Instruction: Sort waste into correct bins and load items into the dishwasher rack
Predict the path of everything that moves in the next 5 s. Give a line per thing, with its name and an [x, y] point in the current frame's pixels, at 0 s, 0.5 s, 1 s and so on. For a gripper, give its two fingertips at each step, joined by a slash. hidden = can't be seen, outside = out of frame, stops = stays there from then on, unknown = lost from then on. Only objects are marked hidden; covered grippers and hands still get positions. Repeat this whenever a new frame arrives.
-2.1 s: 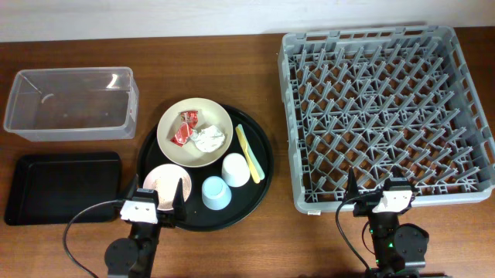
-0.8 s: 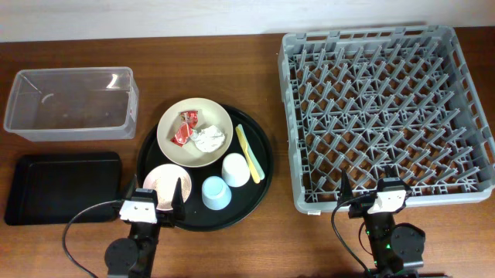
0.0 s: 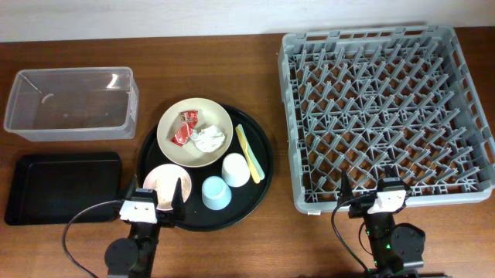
crumpled white napkin: [208, 139] [208, 139] [208, 139] [208, 139] [208, 139] [208, 139] [209, 139] [211, 138] [212, 137] [213, 137] [217, 109]
robot's left gripper: [135, 176]/[177, 179] [138, 166]/[182, 175] [114, 121]/[169, 132] [152, 87]/[186, 95] [161, 111]/[181, 114] [189, 128]/[207, 132] [194, 141]/[211, 144] [201, 139]/[207, 140] [195, 132]/[216, 136] [204, 133]/[212, 134] [209, 113]/[209, 113]

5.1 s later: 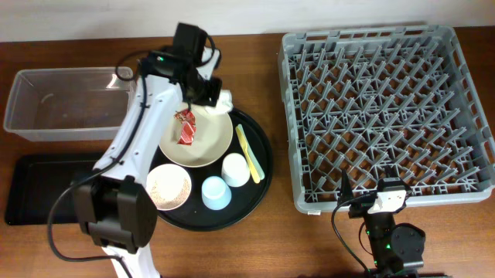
crumpled white napkin: [217, 102] [106, 89] [77, 108] [81, 117] stops
red wrapper: [186, 127] [186, 127] [186, 127] [186, 127] [186, 127] [186, 127] [185, 126] [144, 111] [92, 94] [103, 110] [107, 114]
robot's left gripper: [207, 95]/[207, 95] [65, 86]/[65, 86] [72, 110]/[72, 110] [39, 117]/[72, 97] [115, 88]/[154, 79] [172, 132]/[204, 132] [187, 133]/[189, 133] [171, 83]/[171, 83] [90, 91]/[90, 91] [103, 107]/[103, 107] [79, 107]/[113, 95]

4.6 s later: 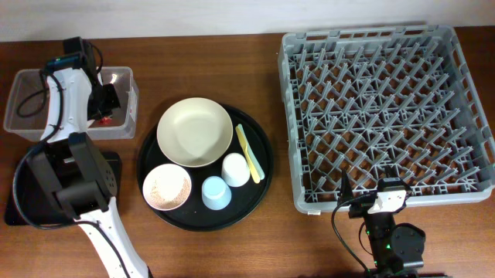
robot's left gripper: [103, 112]/[104, 112] [76, 98]/[110, 85] [104, 112]/[145, 98] [147, 181]/[175, 178] [156, 191]/[195, 187] [168, 184]/[185, 182] [172, 183]/[188, 180] [175, 182]/[191, 178] [178, 181]/[194, 178] [181, 185]/[191, 182] [186, 183]/[186, 183]

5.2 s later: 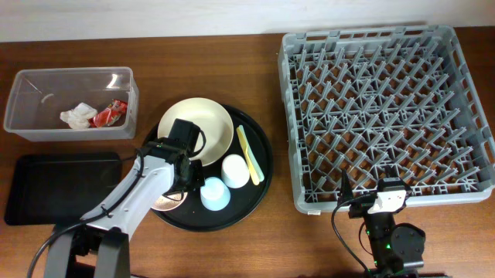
small pink bowl: [164, 188] [156, 167] [125, 153] [64, 172] [57, 175] [70, 166] [73, 161] [66, 166] [53, 167] [58, 165] [82, 181]
rice: [165, 189] [157, 169] [126, 155] [64, 174] [56, 181] [69, 183] [75, 191] stops
robot's left gripper: [186, 183]/[186, 183] [182, 175]/[182, 175] [160, 137]/[160, 137] [68, 152]/[68, 152] [60, 154]/[60, 154] [69, 155]/[69, 155] [68, 157]/[68, 157] [62, 167]/[62, 167] [47, 170]/[47, 170] [52, 166]/[52, 166] [57, 156]/[57, 156]

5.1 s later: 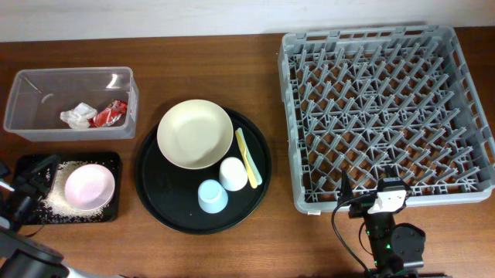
small pink bowl: [90, 187] [90, 187] [90, 187] [90, 185] [92, 179] [94, 176] [94, 175] [95, 174] [93, 169] [73, 168] [50, 176]
robot's left gripper: [57, 156]/[57, 155] [37, 103]/[53, 95] [56, 172]/[88, 145] [93, 183]/[108, 170] [91, 179]/[104, 166] [94, 175]/[108, 161] [55, 193]/[70, 175] [74, 193]/[84, 181] [81, 186]/[81, 186] [59, 176]/[59, 176] outside

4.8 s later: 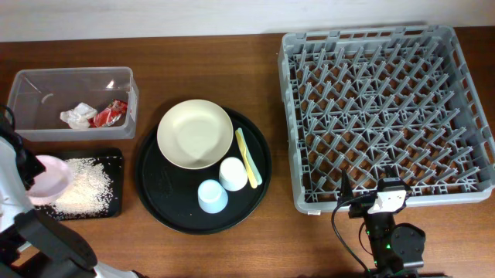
small pink bowl: [48, 180] [54, 169] [60, 159] [63, 147] [94, 110] [163, 134] [183, 122] [186, 122] [188, 128] [189, 134] [189, 134]
robot's left gripper: [16, 194]/[16, 194] outside [22, 136]/[22, 136] [46, 141]/[46, 141] [47, 96]/[47, 96] [161, 135]/[161, 135] [159, 125]/[159, 125] [169, 124]/[169, 124] [139, 111]/[175, 100] [82, 111]/[119, 91] [82, 111]/[119, 92]
robot's right gripper: [345, 171]/[385, 166] [345, 170]/[385, 166] [345, 171]/[385, 166] [339, 172]/[380, 166] [339, 172]/[380, 166] [339, 172]/[380, 166] [339, 172]/[380, 166] [339, 172]/[380, 166] [339, 172]/[380, 166] [339, 171]/[379, 164] [329, 129]/[370, 114]

